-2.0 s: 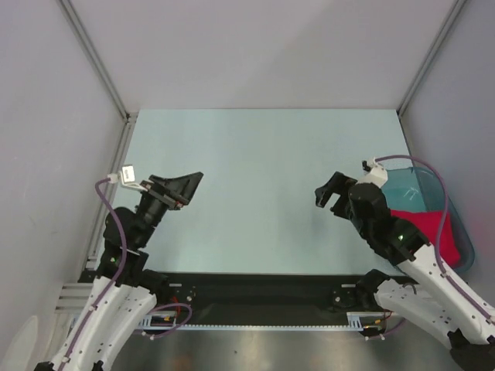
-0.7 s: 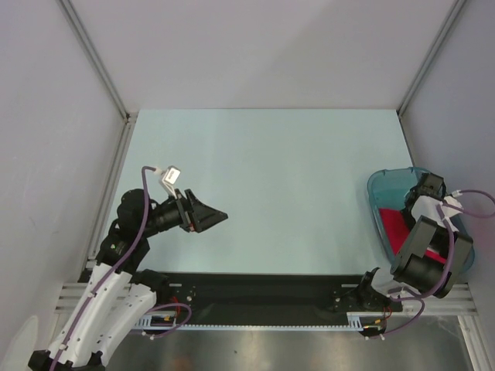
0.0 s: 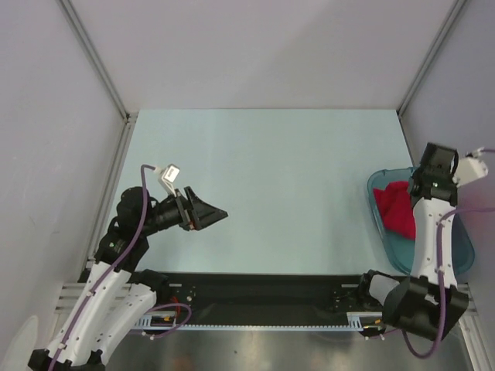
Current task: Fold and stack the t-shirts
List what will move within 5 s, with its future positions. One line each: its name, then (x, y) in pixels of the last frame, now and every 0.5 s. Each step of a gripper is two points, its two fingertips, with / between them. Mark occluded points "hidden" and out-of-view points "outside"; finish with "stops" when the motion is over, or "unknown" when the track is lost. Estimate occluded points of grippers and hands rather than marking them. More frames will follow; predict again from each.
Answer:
red t-shirt: (405, 210) (354, 175) (290, 221) (287, 225) (287, 225) (287, 225) (286, 216) (272, 86) (261, 182) (261, 188) (261, 188)
robot's left gripper: (215, 212)/(227, 212) (208, 200)/(222, 200) (205, 192)/(223, 190) (245, 186)/(268, 189) (259, 175)/(276, 179) (266, 179)/(267, 179) (253, 157)/(253, 157) (151, 75)/(151, 75) (145, 185)/(169, 172) (179, 192)/(198, 181) (181, 156)/(199, 148)
robot's right gripper: (430, 185)/(430, 185) (380, 101)/(380, 101) (308, 208)/(324, 211) (326, 191)/(340, 197) (334, 179)/(347, 184) (333, 182)/(345, 187) (341, 172)/(341, 172) (375, 81)/(375, 81) (316, 203)/(337, 213) (320, 191)/(344, 198) (325, 134)/(345, 140)

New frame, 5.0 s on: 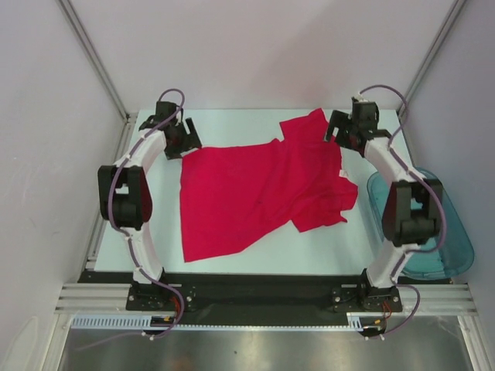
red t-shirt: (261, 188) (261, 188) (261, 188) (261, 188) (261, 188) (261, 187) (265, 181) (267, 178) stops
robot's left gripper: (182, 156)/(200, 148) (179, 164)/(197, 158) (173, 167)/(192, 158) (191, 214)/(212, 207) (204, 215)/(213, 212) (206, 212)/(206, 212) (196, 189)/(196, 189) (175, 175)/(192, 168) (166, 222)/(174, 215) (179, 223)/(184, 212) (183, 225)/(187, 216)
robot's right gripper: (325, 138)/(346, 144) (320, 124)/(337, 130) (329, 137)/(349, 143) (310, 177)/(330, 180) (306, 192)/(320, 193) (313, 190)/(313, 190) (308, 170)/(308, 170) (303, 151)/(317, 152) (322, 185)/(338, 188) (325, 199)/(341, 203) (327, 198)/(343, 202)

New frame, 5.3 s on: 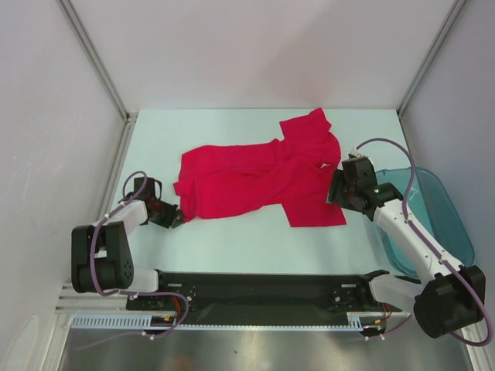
red t-shirt: (270, 175) (270, 175) (268, 175) (268, 175) (268, 175) (267, 174) (266, 155) (255, 150) (258, 214) (257, 230) (255, 227)
robot's left gripper: (183, 221)/(184, 219) (162, 202)/(162, 202) (161, 200)/(161, 200) (164, 198)/(164, 198) (165, 198)/(165, 198) (165, 198)/(165, 198) (155, 161)/(155, 161) (119, 102)/(119, 102) (72, 115)/(72, 115) (149, 144)/(149, 144) (175, 153)/(175, 153)
robot's right gripper: (328, 199)/(345, 203) (332, 207)/(344, 216) (336, 220)/(347, 229) (338, 221)/(347, 227) (336, 219)/(345, 225) (339, 218)/(339, 218) (353, 157)/(353, 157) (416, 105)/(416, 105) outside (358, 109)/(358, 109) (333, 134)/(333, 134)

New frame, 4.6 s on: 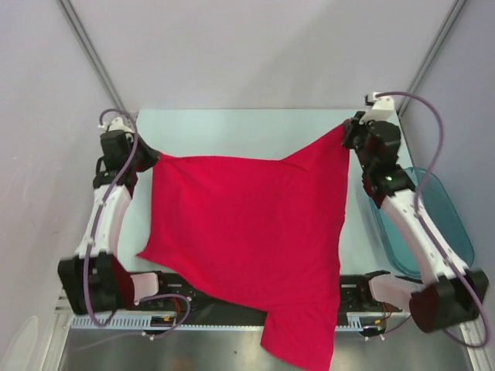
robot's left gripper: (157, 152)/(157, 152) (176, 151)/(176, 151) (176, 155)/(176, 155) (173, 168)/(173, 168) (170, 178)/(170, 178) (167, 183)/(167, 183) (166, 186)/(166, 186) (160, 198)/(165, 194) (154, 173)/(162, 168) (162, 185)/(171, 181) (165, 187)/(167, 185)
robot's right gripper: (347, 122)/(347, 122) (332, 130)/(332, 130) (337, 138)/(337, 138) (338, 167)/(338, 167) (339, 177)/(339, 177) (338, 191)/(338, 191) (337, 199)/(337, 199) (333, 215)/(343, 219) (331, 189)/(346, 196) stops

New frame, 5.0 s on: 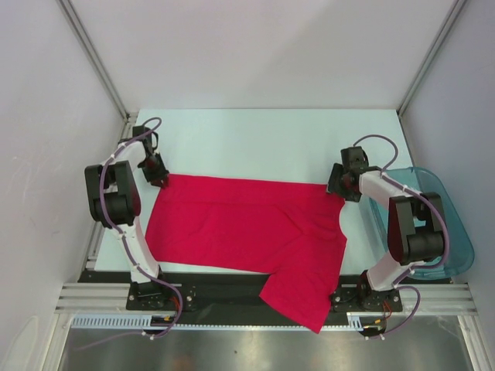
red t-shirt: (254, 235) (255, 230) (255, 215) (255, 215) (255, 215) (255, 215) (255, 215) (255, 215) (255, 215) (255, 213) (254, 204)
robot's left gripper: (165, 187)/(167, 185) (163, 185)/(163, 185) (146, 181)/(157, 174) (158, 193)/(162, 189) (161, 193)/(163, 191) (162, 192)/(162, 192) (162, 191)/(162, 191) (162, 191)/(162, 191) (162, 191)/(162, 191) (158, 172)/(158, 172) (158, 146)/(158, 146)
robot's right gripper: (330, 193)/(346, 198) (335, 184)/(336, 184) (327, 152)/(344, 156) (334, 167)/(351, 173) (330, 175)/(347, 181) (327, 183)/(333, 185) (328, 199)/(336, 202) (326, 199)/(334, 202) (327, 199)/(330, 200) (324, 171)/(324, 171) (320, 126)/(320, 126)

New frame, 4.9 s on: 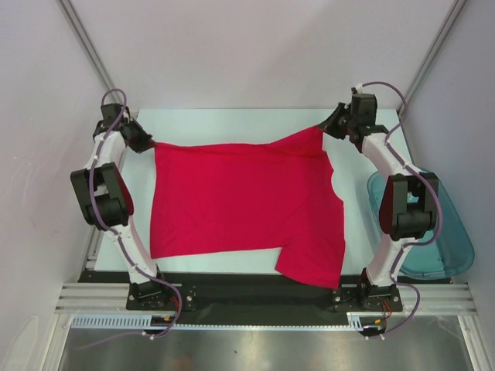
red t-shirt: (254, 204) (254, 206) (254, 214) stops
robot's left gripper: (156, 144)/(156, 144) (159, 150)/(159, 150) (158, 172)/(158, 172) (158, 186)/(158, 186) (158, 190)/(158, 190) (157, 192)/(157, 192) (158, 193)/(158, 193) (150, 190)/(155, 185) (206, 186)/(212, 183) (223, 193)/(228, 192) (173, 177)/(186, 169)
robot's right gripper: (319, 127)/(319, 127) (322, 129)/(322, 129) (325, 156)/(325, 156) (327, 171)/(327, 171) (327, 179)/(327, 179) (328, 182)/(328, 182) (328, 192)/(328, 192) (332, 200)/(341, 203) (294, 195)/(305, 197) (281, 205)/(290, 206) (311, 171)/(330, 176)

